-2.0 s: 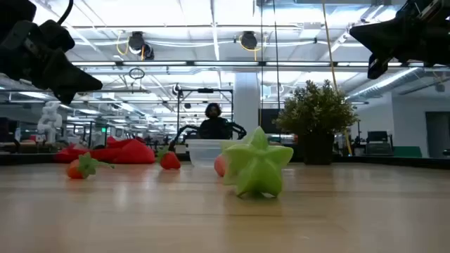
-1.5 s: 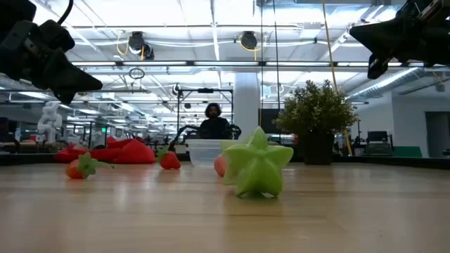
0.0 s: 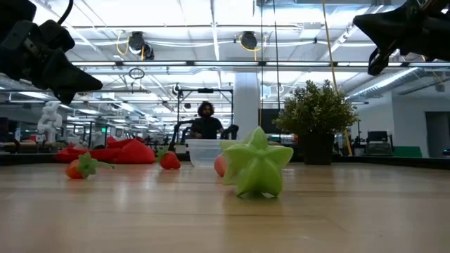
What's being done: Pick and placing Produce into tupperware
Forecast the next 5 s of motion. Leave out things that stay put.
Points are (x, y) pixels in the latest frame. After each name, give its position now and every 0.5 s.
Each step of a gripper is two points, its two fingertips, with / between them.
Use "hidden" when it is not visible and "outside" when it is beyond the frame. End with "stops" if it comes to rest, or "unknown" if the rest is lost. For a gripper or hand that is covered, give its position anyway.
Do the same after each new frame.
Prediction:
robot's left gripper: (101, 86)/(99, 85) (110, 65)/(109, 64) (110, 60)/(109, 58) (112, 51)/(111, 50) (108, 41)/(108, 40) (124, 46)/(124, 45) (126, 47)/(126, 45) (123, 52)/(123, 50) stops
robot's right gripper: (350, 30)/(350, 30) (351, 27)/(351, 27) (350, 21)/(350, 21) outside (272, 33)/(272, 33) (274, 46)/(274, 46) (275, 95)/(275, 95) (258, 104)/(255, 104) (260, 102)/(255, 104) (264, 107)/(252, 113) (269, 133)/(255, 136)

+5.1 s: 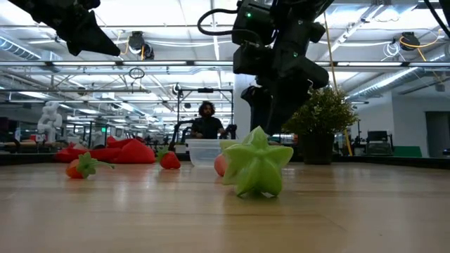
robot's right gripper: (269, 133)/(255, 136) (269, 134)/(256, 137) (271, 145)/(257, 147) (269, 137)/(255, 140) (293, 132)/(274, 133) (297, 135)/(273, 133) (306, 146)/(280, 143) (301, 145)/(275, 141) (303, 143)/(275, 139) (297, 142)/(269, 137) (295, 140)/(266, 134)

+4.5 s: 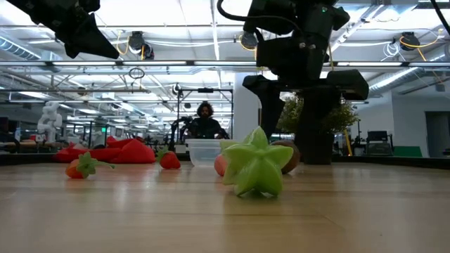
round brown fruit: (283, 157) (289, 157) (294, 157) (294, 157) (290, 157) (288, 157) (292, 157) stops
robot's right gripper: (297, 142)/(269, 137) (295, 140)/(266, 134) (300, 152)/(270, 146) (294, 151)/(266, 144) (267, 137)/(246, 125) (277, 136)/(251, 122) (287, 135)/(262, 120) (291, 108)/(267, 96) (288, 77)/(266, 70) (296, 85)/(272, 77) (315, 103)/(283, 91)

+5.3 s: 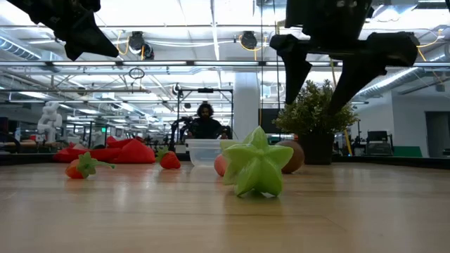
round brown fruit: (288, 157) (290, 157) (291, 157) (293, 157) (294, 157) (289, 157) (292, 157) (296, 157) stops
robot's right gripper: (329, 113)/(291, 103) (313, 117)/(277, 107) (311, 135)/(276, 124) (312, 145)/(277, 133) (302, 143)/(270, 132) (301, 142)/(269, 132) (305, 146)/(272, 137) (317, 158)/(282, 148) (317, 158)/(283, 149) (314, 157)/(286, 150) (304, 153)/(284, 148)

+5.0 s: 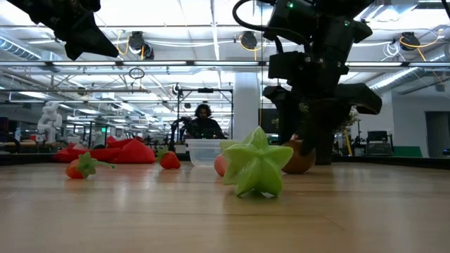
round brown fruit: (298, 157) (299, 157) (301, 157) (300, 157) (296, 157) (316, 157) (322, 157) (323, 157) (323, 157) (322, 157) (314, 149)
robot's right gripper: (304, 153)/(284, 148) (305, 154)/(288, 149) (314, 157)/(294, 153) (321, 166)/(300, 162) (323, 173)/(302, 168) (325, 174)/(299, 168) (326, 174)/(302, 169) (333, 174)/(308, 169) (335, 168)/(311, 164) stops

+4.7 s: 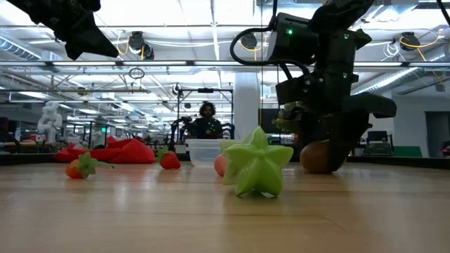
round brown fruit: (322, 157) (308, 143) (290, 128) (246, 104) (229, 118) (226, 137) (230, 139) (230, 139) (227, 138) hidden hidden
robot's left gripper: (119, 55)/(119, 54) (119, 55)/(119, 54) (119, 55)/(119, 54) (119, 55)/(119, 54) (119, 56)/(119, 54) (123, 69)/(123, 68) (129, 70)/(129, 68) stops
robot's right gripper: (332, 168)/(312, 164) (331, 167)/(312, 163) (297, 136)/(282, 132) (244, 113)/(239, 109) (226, 128)/(224, 121) (227, 146)/(224, 140) (230, 149)/(227, 143) (231, 149)/(228, 143) (228, 147)/(225, 141) (232, 151)/(227, 143) (235, 150)/(227, 138)

